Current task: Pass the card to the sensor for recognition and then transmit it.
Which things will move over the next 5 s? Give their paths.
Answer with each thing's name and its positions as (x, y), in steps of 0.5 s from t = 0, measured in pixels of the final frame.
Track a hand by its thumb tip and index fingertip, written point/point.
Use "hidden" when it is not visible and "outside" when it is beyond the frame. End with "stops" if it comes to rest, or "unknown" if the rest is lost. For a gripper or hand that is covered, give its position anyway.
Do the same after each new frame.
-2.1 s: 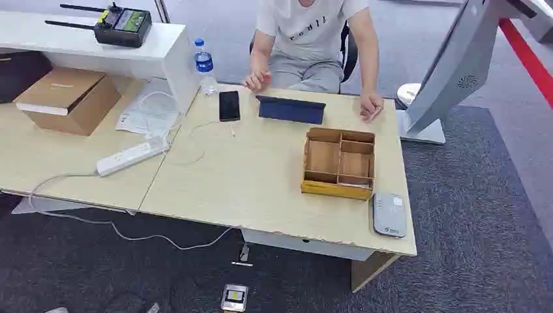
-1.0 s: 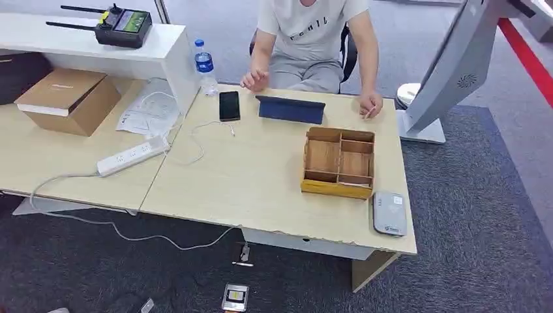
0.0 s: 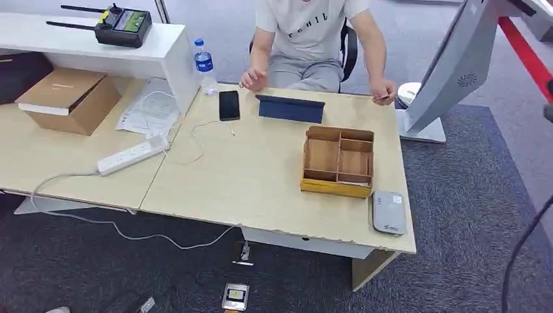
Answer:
white ID card: (384, 97) (429, 73) (447, 100) (447, 105) (443, 106) (438, 119) (427, 144) (416, 170) (414, 192) (411, 204) (408, 206)
human hand on the right: (377, 98)/(385, 102) (419, 75)/(433, 77) (439, 96)/(452, 97) (442, 102)/(454, 105) (435, 102)/(447, 104) (402, 108)/(410, 112) (365, 114)/(370, 120) (358, 113)/(363, 119) stops
robot hand: outside (467, 89)/(485, 39) (449, 107)/(462, 55) (443, 111)/(451, 73) (441, 113)/(441, 96) (437, 126)/(433, 116) (425, 150)/(420, 141) (414, 176)/(408, 167) (412, 198)/(406, 190) (409, 209)/(403, 201) (407, 213)/(400, 204)

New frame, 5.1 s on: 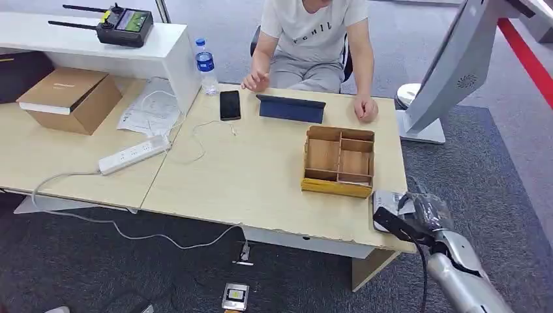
white ID card: (407, 207) (416, 176) (412, 142) (399, 107) (390, 101) (386, 105) (383, 106) hidden (351, 103) (350, 105) hidden
human hand on the right: (358, 113)/(363, 119) (357, 113)/(362, 119) (361, 101)/(368, 111) (364, 83)/(379, 96) (363, 86)/(380, 94) (363, 91)/(378, 97) (365, 87)/(376, 93) (363, 78)/(371, 85) (348, 94)/(354, 101) (339, 98)/(347, 109) (335, 103)/(344, 119)
robot hand: (406, 214)/(399, 205) (414, 182)/(408, 172) (410, 149)/(403, 139) (398, 115)/(390, 105) (391, 110)/(382, 100) (386, 113)/(379, 103) (376, 119)/(374, 96) (359, 125)/(367, 78) (350, 117)/(366, 77) (366, 117)/(383, 78) (405, 124)/(421, 76)

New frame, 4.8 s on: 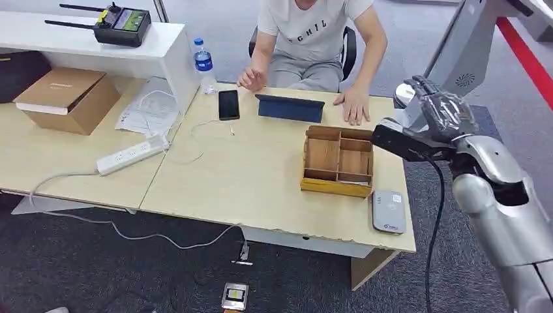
human hand on the right: (334, 104)/(346, 120) (338, 103)/(341, 117) (337, 98)/(340, 112) (336, 93)/(338, 107) (336, 90)/(339, 105) (337, 89)/(345, 107) (336, 104)/(345, 118) stops
robot hand: (393, 123)/(405, 81) (423, 126)/(444, 67) (403, 157)/(417, 98) (382, 188)/(391, 129) (368, 199)/(374, 144) (368, 197)/(371, 142) (374, 191)/(376, 135) (367, 197)/(370, 143) (359, 203)/(365, 151) (353, 207)/(359, 158) (351, 205)/(359, 160)

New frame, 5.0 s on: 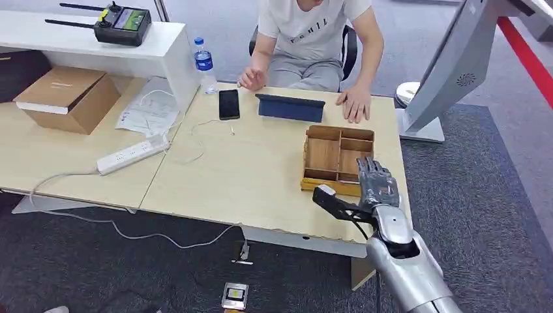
robot hand: (351, 205)/(359, 160) (352, 202)/(359, 159) (347, 199)/(354, 158) (343, 195)/(350, 154) (342, 195)/(349, 154) (340, 195)/(347, 153) (340, 192)/(348, 151) (340, 189)/(348, 149) (340, 187)/(347, 148) (336, 187)/(342, 148) (332, 190)/(338, 149)

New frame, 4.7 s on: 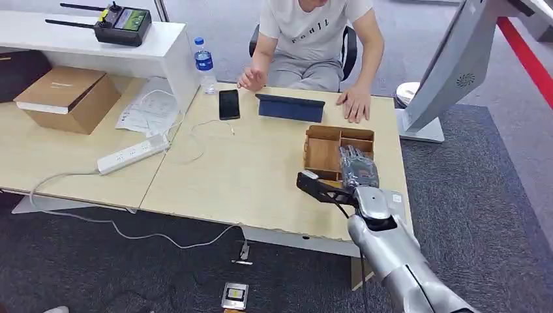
robot hand: (334, 187)/(340, 148) (331, 192)/(337, 150) (329, 196)/(335, 152) (327, 198)/(333, 153) (331, 196)/(337, 152) (337, 193)/(343, 150) (347, 195)/(353, 153) (345, 198)/(350, 157) (343, 200)/(348, 160) stops

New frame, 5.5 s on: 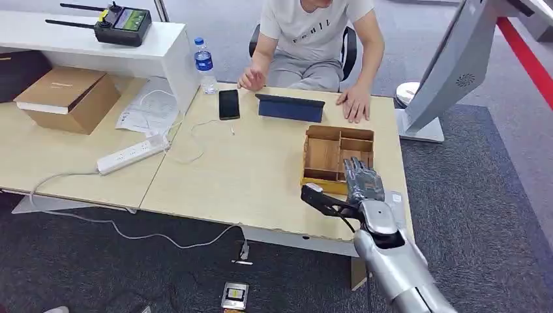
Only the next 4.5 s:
wooden desk organizer: (338, 162) (338, 162) (338, 167) (339, 174) stops
human hand on the right: (335, 104)/(346, 118) (335, 104)/(346, 118) (335, 104)/(346, 118) (335, 104)/(346, 118) (335, 104)/(346, 118) (335, 104)/(346, 118) (336, 103)/(345, 117) (335, 89)/(342, 102) (338, 77)/(346, 83) (353, 87)/(362, 91)
robot hand: (340, 200)/(346, 160) (340, 199)/(346, 159) (345, 195)/(346, 175) (346, 196)/(344, 188) (343, 193)/(340, 182) (340, 184)/(336, 170) (339, 175)/(336, 162) (337, 142)/(334, 129) (345, 105)/(341, 92) (362, 106)/(359, 95)

